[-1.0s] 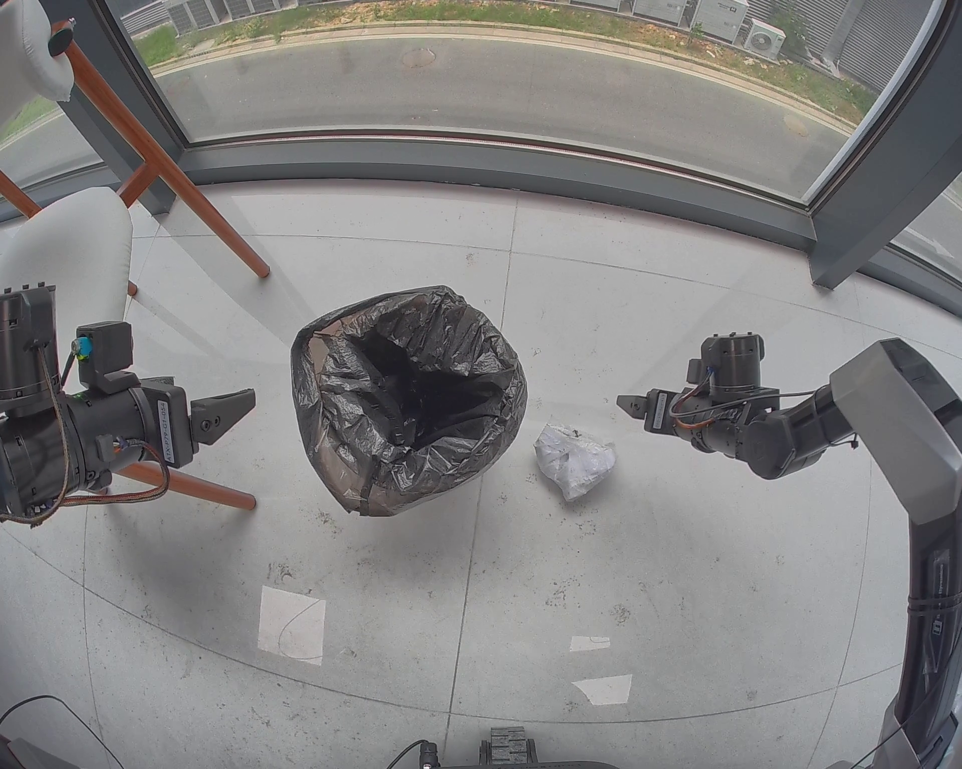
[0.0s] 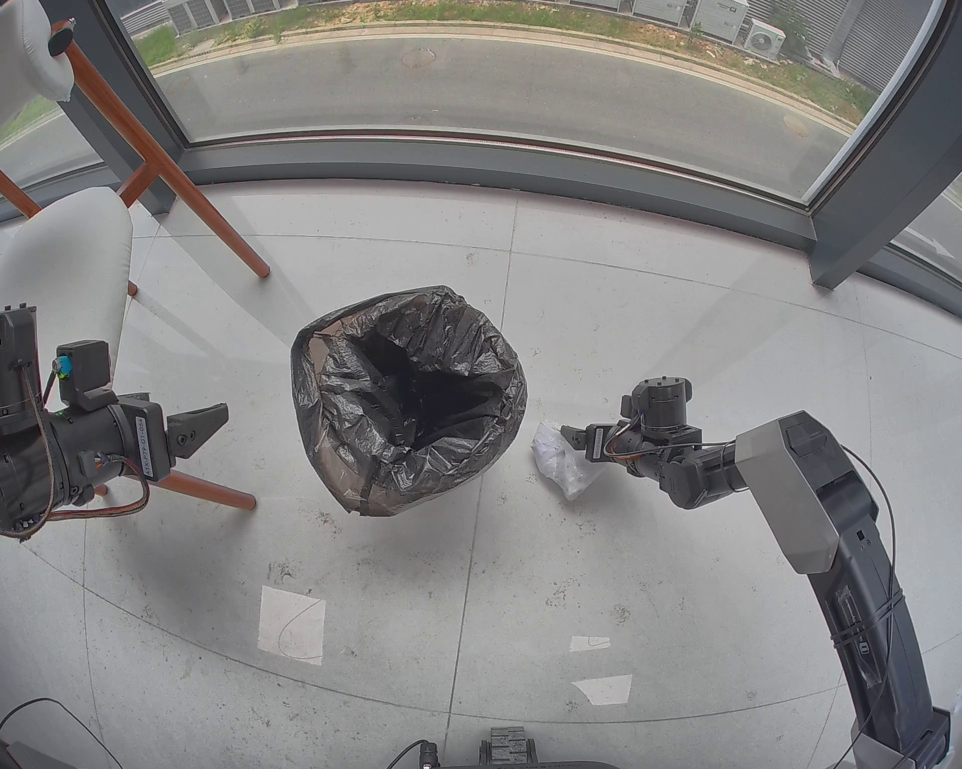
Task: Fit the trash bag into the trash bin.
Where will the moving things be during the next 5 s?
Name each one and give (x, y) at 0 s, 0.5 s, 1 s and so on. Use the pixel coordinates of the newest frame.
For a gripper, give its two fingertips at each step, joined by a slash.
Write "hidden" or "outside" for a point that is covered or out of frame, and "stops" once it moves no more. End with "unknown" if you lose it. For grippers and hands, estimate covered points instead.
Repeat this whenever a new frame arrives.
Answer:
crumpled white plastic bag: (574, 461) (574, 475) (589, 389) (576, 317) (520, 323) (458, 350) (449, 401) (440, 413) stops
robot's left gripper: (150, 401)/(224, 412) (145, 400)/(219, 410) (138, 398)/(212, 408) (134, 401)/(208, 412) (133, 402)/(206, 412) (131, 410)/(205, 422) (132, 408)/(206, 422) (101, 397)/(173, 408) (45, 467)/(113, 488) (53, 598)/(124, 642) (64, 649)/(139, 697)
robot's right gripper: (564, 432)/(617, 433) (587, 447)/(594, 447) (601, 358)/(608, 358) (585, 274)/(593, 275) (528, 272)/(537, 272) (468, 294)/(478, 293) (420, 268)/(498, 265) (583, 160)/(661, 185) (847, 249)/(898, 276) (952, 418)/outside (913, 597)/outside

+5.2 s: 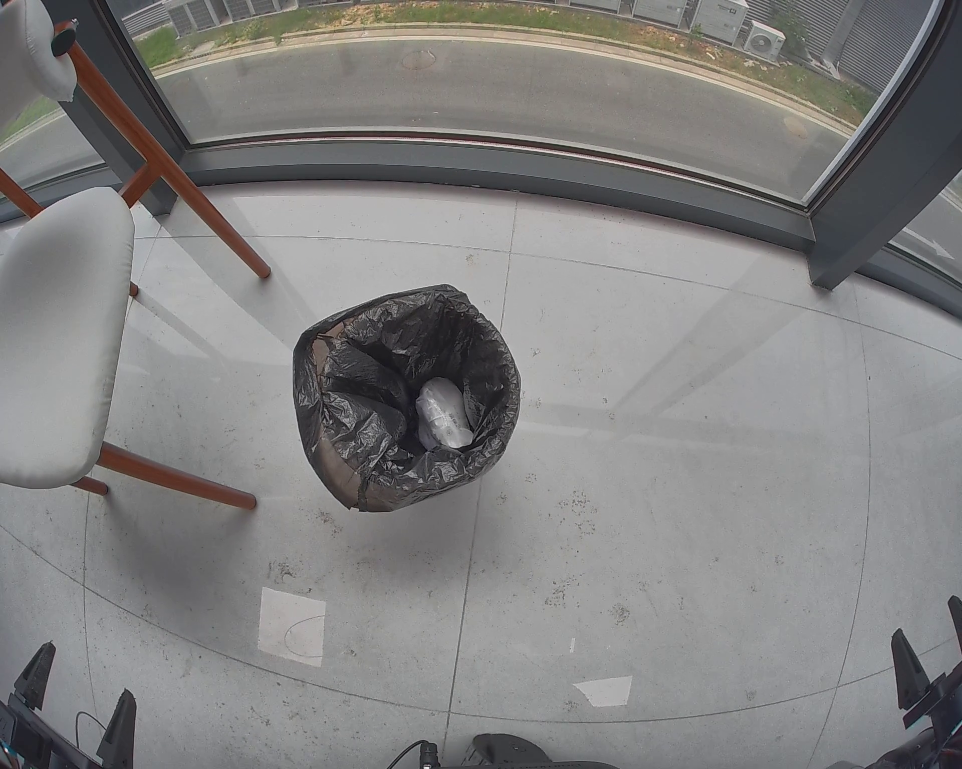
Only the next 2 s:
crumpled white plastic bag: (443, 415) (473, 415) (540, 414) (592, 407) (622, 390)

